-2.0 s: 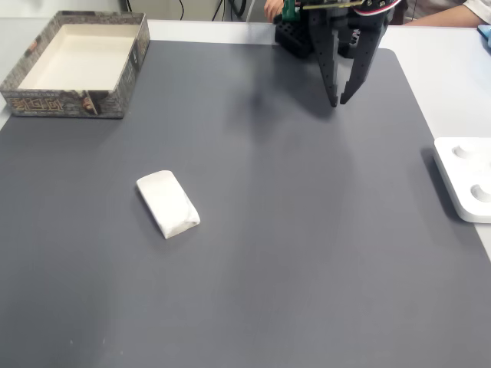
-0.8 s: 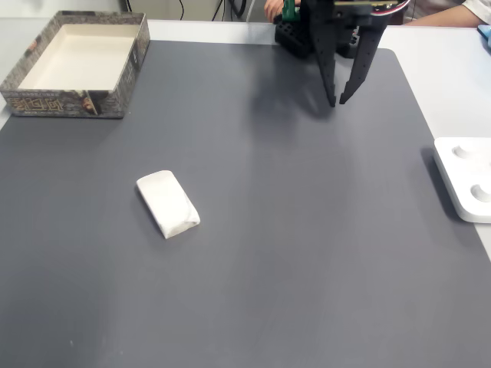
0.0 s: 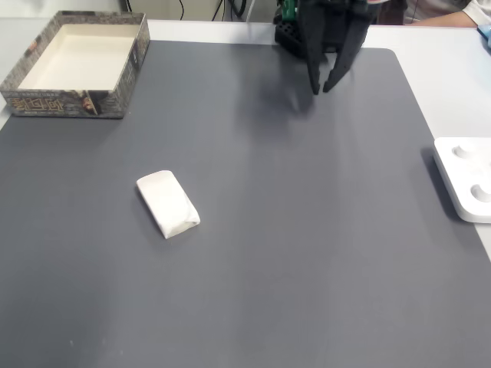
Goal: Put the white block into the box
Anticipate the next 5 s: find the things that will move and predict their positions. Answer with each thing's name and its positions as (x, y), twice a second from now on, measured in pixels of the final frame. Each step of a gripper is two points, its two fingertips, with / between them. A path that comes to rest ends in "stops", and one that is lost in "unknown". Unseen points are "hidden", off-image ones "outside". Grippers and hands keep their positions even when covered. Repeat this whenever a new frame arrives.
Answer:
black robot gripper: (316, 94)/(325, 92) (294, 75)/(304, 73) (240, 98)/(251, 96) (188, 143)/(199, 142) (153, 169)/(163, 170) (138, 164)/(149, 166) (141, 167)/(152, 167) (143, 162)/(153, 162) (140, 168)/(151, 167) (144, 180)/(158, 177) (146, 184)/(171, 175)

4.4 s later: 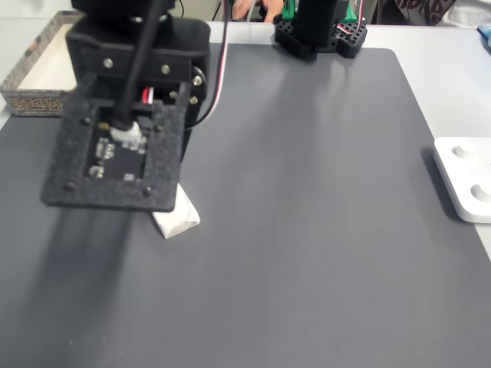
black robot gripper: (143, 179)/(155, 178) (146, 183)/(168, 175) (148, 187)/(181, 173) (146, 188)/(192, 168) (129, 196)/(193, 170) (122, 207)/(195, 181) (124, 213)/(199, 188) (128, 216)/(203, 193) (130, 216)/(203, 194) stops

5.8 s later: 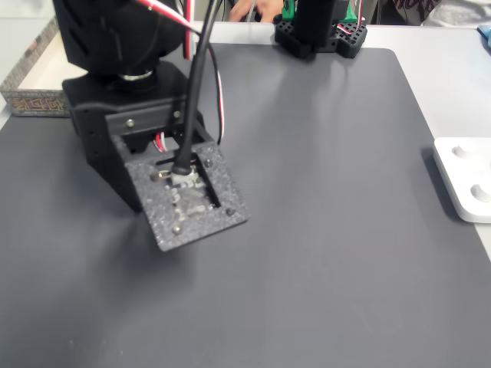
white block: hidden hidden hidden hidden (168, 204) (170, 204) (171, 203) (172, 203) (162, 175) (144, 125) (126, 71)
black robot gripper: (139, 212)/(201, 189) (140, 212)/(199, 189) (141, 211)/(197, 189) (142, 210)/(195, 189) (145, 207)/(192, 189) (147, 206)/(189, 189) (149, 205)/(188, 189) (150, 204)/(188, 188) (137, 175)/(179, 160) (119, 121)/(163, 112) (105, 64)/(147, 62)

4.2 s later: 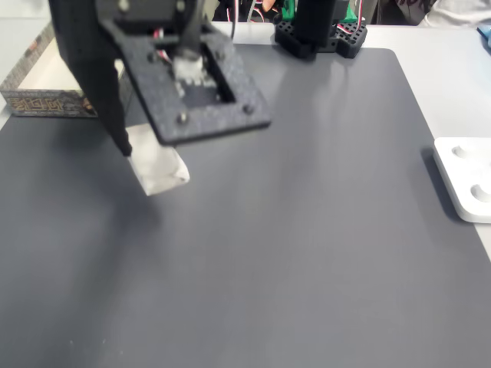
white block: (154, 157) (137, 104) (119, 50) (99, 30) (80, 45) (70, 59) (71, 61) (76, 67) (80, 71) stops
black robot gripper: (127, 156)/(173, 141) (113, 98)/(157, 92) (99, 41)/(140, 43) (83, 20)/(118, 26) (67, 37)/(97, 42) (58, 51)/(87, 57) (60, 52)/(91, 58) (61, 52)/(102, 58) (56, 40)/(103, 48) (40, 2)/(86, 12) outside

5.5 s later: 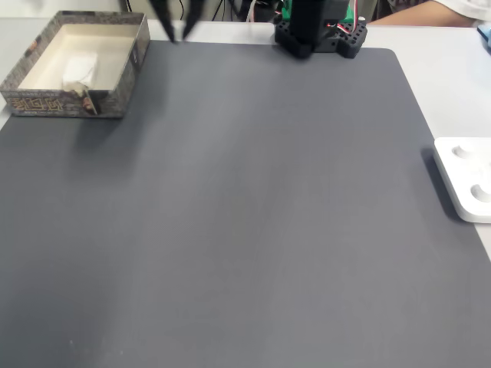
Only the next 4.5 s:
black robot gripper: (173, 42)/(184, 39) (347, 103)/(357, 100) (336, 107)/(345, 104) (328, 109)/(337, 106) (331, 103)/(340, 100) (341, 107)/(349, 103) stops

